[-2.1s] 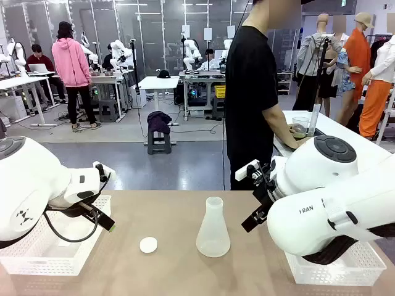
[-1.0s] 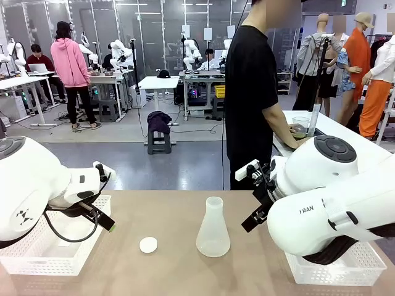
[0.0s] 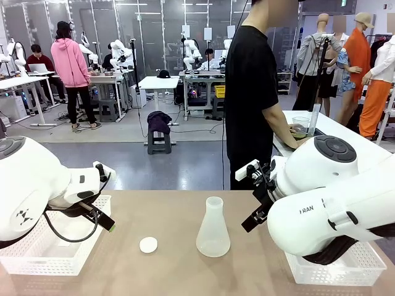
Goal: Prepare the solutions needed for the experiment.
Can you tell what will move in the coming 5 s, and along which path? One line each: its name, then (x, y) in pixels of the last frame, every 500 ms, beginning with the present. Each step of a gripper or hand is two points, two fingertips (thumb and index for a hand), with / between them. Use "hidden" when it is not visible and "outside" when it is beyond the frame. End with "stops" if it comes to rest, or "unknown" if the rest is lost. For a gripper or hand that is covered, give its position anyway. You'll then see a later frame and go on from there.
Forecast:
plastic graduated cylinder: (314, 122) (314, 122) (314, 122) (314, 122) (314, 122) (314, 122) (314, 122) (306, 121) (286, 118) (231, 118) (187, 123)
clear plastic beaker: (300, 127) (300, 127) (297, 128) (297, 128) (297, 128) (299, 128) (301, 127) (301, 125) (298, 121) (260, 126) (222, 130)
hand on the left: (309, 138)/(313, 141) (309, 138)/(313, 141) (309, 138)/(313, 141) (309, 138)/(312, 141) (308, 138)/(312, 142) (308, 138)/(312, 142) (307, 137)/(312, 140) (301, 132)/(305, 137) (286, 124)/(288, 129) (233, 126)/(234, 131) (190, 132)/(189, 136)
hand on the right: (293, 128)/(296, 131) (293, 123)/(299, 126) (288, 118)/(291, 118) (289, 120)/(292, 121) (291, 122)/(294, 123) (292, 123)/(295, 125) (293, 121)/(297, 123) (291, 119)/(296, 121) (285, 113)/(290, 115) (258, 114)/(265, 117) (227, 116)/(232, 122)
robot's left gripper: (113, 227)/(93, 214) (113, 227)/(93, 214) (113, 225)/(94, 212) (117, 202)/(96, 195) (91, 175)/(79, 188) (76, 142)/(78, 172) (77, 139)/(84, 171) stops
robot's right gripper: (268, 213)/(247, 229) (268, 213)/(247, 229) (268, 213)/(246, 229) (264, 197)/(240, 208) (266, 184)/(243, 175) (272, 195)/(253, 174) (272, 184)/(261, 155) (273, 187)/(263, 158) (297, 202)/(280, 187) (344, 175)/(334, 181) (321, 148)/(312, 159)

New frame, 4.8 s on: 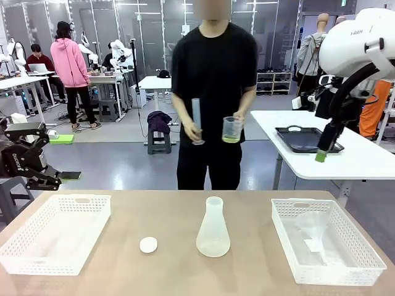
clear plastic funnel: (314, 231) (314, 231) (314, 231) (314, 231) (314, 231) (314, 231) (314, 231) (314, 231) (314, 231) (314, 227) (309, 202)
plastic graduated cylinder: (197, 121) (171, 126) (168, 138) (163, 150) (153, 157) (152, 163) (157, 164) (157, 165) (164, 168) stops
clear plastic beaker: (232, 129) (207, 132) (210, 148) (211, 163) (206, 167) (210, 166) (213, 168) (214, 171) (220, 173) (215, 173) (213, 172)
hand on the left: (200, 129)/(200, 134) (175, 136)/(172, 140) (173, 150)/(168, 154) (168, 162)/(163, 167) (160, 169)/(154, 174) (160, 174)/(155, 180) (164, 175)/(160, 181) (165, 173)/(160, 180) (171, 171)/(166, 181) stops
hand on the right: (235, 115)/(241, 121) (214, 116)/(218, 124) (218, 129)/(222, 137) (219, 141)/(223, 149) (211, 143)/(216, 152) (210, 141)/(216, 150) (213, 142)/(218, 152) (218, 146)/(222, 155) (224, 147)/(228, 157) (222, 148)/(225, 158) (220, 147)/(223, 157)
robot's right gripper: (331, 152)/(322, 162) (318, 151)/(309, 162) (318, 150)/(310, 161) (322, 176)/(324, 190) (328, 199)/(336, 213) (322, 205)/(331, 221) (316, 210)/(326, 226) (315, 217)/(321, 227) (317, 222)/(318, 225) (319, 220)/(319, 221) (316, 208)/(316, 209)

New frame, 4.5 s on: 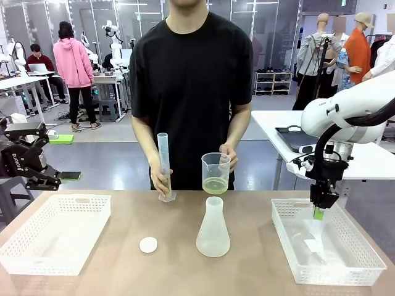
clear plastic funnel: (314, 227) (309, 202) (305, 177) (294, 159) (271, 152) (249, 146) (213, 150) (206, 154) (206, 154) (210, 162) (214, 169)
robot's right gripper: (319, 220)/(319, 221) (316, 208)/(316, 209) (307, 171)/(307, 172) (306, 152)/(306, 153) (306, 154)/(306, 156) (270, 147)/(271, 148) (221, 149)/(222, 151) (215, 156)/(216, 158) (214, 157)/(215, 158) (220, 161)/(221, 163) (222, 171)/(223, 173)

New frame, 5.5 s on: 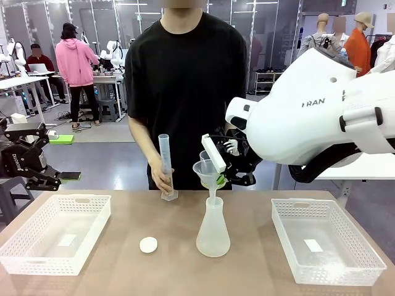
clear plastic funnel: (211, 177) (211, 184) (213, 194) stops
clear plastic beaker: (213, 170) (213, 170) (214, 170) (216, 170) (217, 171) (218, 171) (226, 169) (240, 166) (243, 164) stops
hand on the left: (173, 170)/(170, 181) (173, 170)/(170, 181) (173, 171)/(170, 181) (174, 172)/(171, 182) (175, 172)/(172, 183) (175, 173)/(172, 184) (172, 174)/(169, 185) (165, 168)/(167, 183) (167, 164)/(164, 177) (169, 160)/(160, 172) (169, 158)/(160, 169)
hand on the right: (221, 146)/(225, 155) (221, 146)/(225, 155) (222, 146)/(226, 155) (223, 147)/(227, 156) (224, 147)/(228, 156) (225, 147)/(229, 156) (229, 146)/(235, 155) (242, 139)/(249, 150) (243, 139)/(249, 147) (243, 138)/(250, 144) (238, 141)/(245, 144)
robot's right gripper: (218, 180)/(219, 182) (218, 187)/(219, 190) (217, 184)/(223, 197) (217, 184)/(223, 198) (217, 184)/(223, 198) (215, 177)/(222, 190) (247, 151)/(252, 166) (288, 144)/(283, 156) (287, 142)/(282, 155) (293, 159)/(287, 164) (304, 166)/(299, 157)

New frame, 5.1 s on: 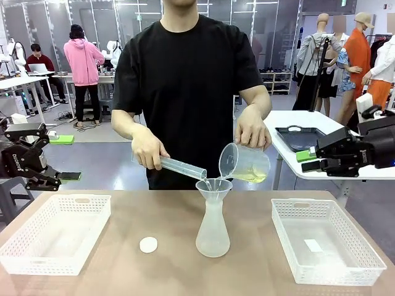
plastic graduated cylinder: (169, 164) (168, 163) (168, 164) (168, 163) (169, 161) (171, 157) (173, 157) (175, 162) (165, 158) (159, 157) (160, 160)
clear plastic beaker: (244, 163) (244, 164) (245, 164) (245, 163) (243, 162) (240, 161) (238, 163) (241, 159) (241, 154) (231, 157) (232, 160)
hand on the left: (169, 157)/(160, 169) (169, 156)/(159, 168) (169, 156)/(159, 168) (169, 155)/(159, 167) (170, 153)/(159, 164) (174, 149)/(160, 159) (175, 149)/(162, 159) (172, 155)/(164, 167) (169, 161)/(169, 176) (165, 163)/(162, 170) (165, 164)/(162, 171)
hand on the right: (237, 141)/(244, 144) (233, 144)/(240, 146) (232, 144)/(238, 146) (228, 144)/(235, 146) (224, 144)/(230, 146) (218, 145)/(224, 146) (217, 146)/(224, 146) (231, 134)/(239, 138) (243, 133)/(249, 140) (233, 137)/(238, 144) (230, 139)/(235, 146)
robot's right gripper: (302, 169)/(298, 158) (293, 187)/(290, 172) (296, 192)/(293, 177) (289, 182)/(288, 161) (287, 188)/(286, 153) stops

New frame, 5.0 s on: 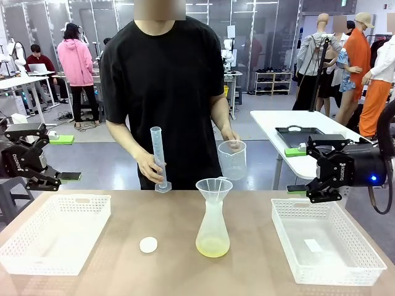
plastic graduated cylinder: (160, 160) (186, 159) (262, 155) (274, 170) (286, 185) (295, 197) stops
clear plastic beaker: (232, 160) (261, 163) (323, 182) (324, 194) (324, 207) (325, 216) stops
hand on the left: (165, 164)/(162, 171) (187, 163)/(188, 168) (264, 155)/(267, 168) (250, 159)/(251, 170) (236, 164)/(234, 172) (214, 170)/(211, 177) (164, 184)/(159, 191) (147, 188)/(143, 196) (149, 189)/(146, 197) (152, 189)/(149, 197) (155, 189)/(151, 197)
hand on the right: (230, 139)/(235, 146) (253, 145)/(262, 150) (318, 163)/(326, 169) (303, 167)/(310, 172) (288, 171)/(295, 176) (270, 175)/(277, 179) (243, 180)/(247, 185) (230, 179)/(233, 184) (232, 181)/(235, 187) (237, 184)/(240, 190) (238, 185)/(242, 192)
robot's right gripper: (288, 189)/(286, 154) (286, 188)/(282, 153) (268, 168)/(254, 142) (256, 172)/(233, 158) (255, 171)/(231, 159) (255, 174)/(231, 162) (248, 185)/(226, 176) (242, 187)/(220, 179) (236, 192)/(218, 185) (230, 192)/(221, 189) (224, 191)/(223, 191)

